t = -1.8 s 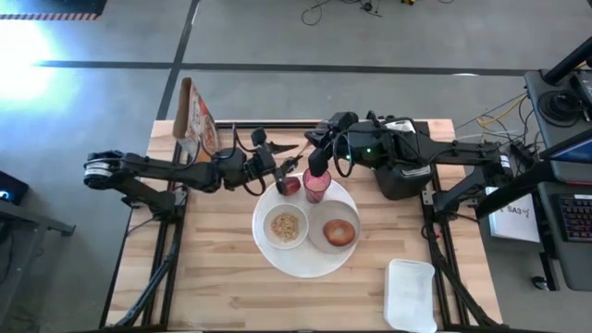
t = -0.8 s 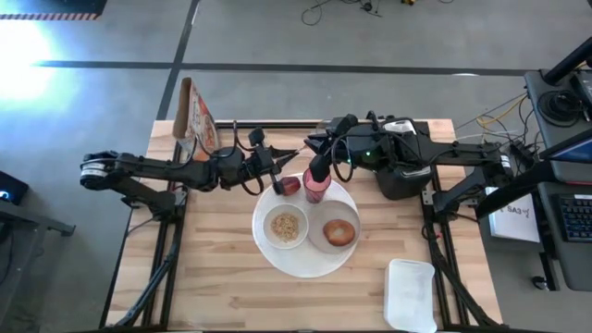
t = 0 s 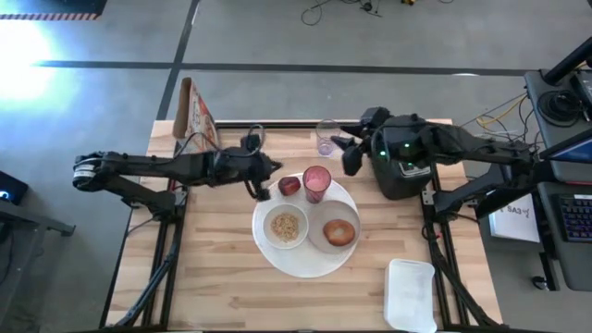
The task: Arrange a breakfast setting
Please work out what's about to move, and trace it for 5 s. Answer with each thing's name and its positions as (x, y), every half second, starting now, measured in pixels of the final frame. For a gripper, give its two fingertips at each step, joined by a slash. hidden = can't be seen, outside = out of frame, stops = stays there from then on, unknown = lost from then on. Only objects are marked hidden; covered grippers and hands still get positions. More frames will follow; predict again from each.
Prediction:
metal spoon with coral handle: (279, 165) (240, 198) (240, 205) (254, 209) (262, 214) (268, 219) stops
robot's left gripper: (284, 163)/(284, 163) (233, 201)/(233, 201) (221, 214)/(221, 214) (244, 213)/(244, 213) (250, 219)/(250, 219) (256, 222)/(256, 222) (259, 221)/(259, 221) (261, 221)/(259, 222) (256, 217)/(249, 220) (245, 215)/(240, 220) (257, 216)/(254, 222)
robot's right gripper: (331, 138)/(338, 129) (353, 154)/(361, 146) (361, 169)/(368, 159) stops

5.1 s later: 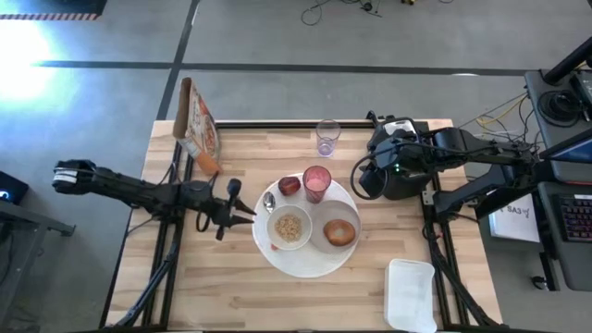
robot's left gripper: (257, 215)/(255, 221) (255, 213)/(254, 217) (248, 215)/(247, 218) (238, 214)/(236, 218) (235, 210)/(234, 214) stops
robot's right gripper: (360, 169)/(367, 160) (360, 169)/(367, 160) (360, 169)/(367, 160) (360, 169)/(367, 160) (360, 169)/(367, 160) (360, 169)/(367, 160) (360, 169)/(367, 160) (349, 173)/(355, 164) (360, 183)/(362, 174) (377, 194)/(375, 183) (379, 193)/(378, 182)

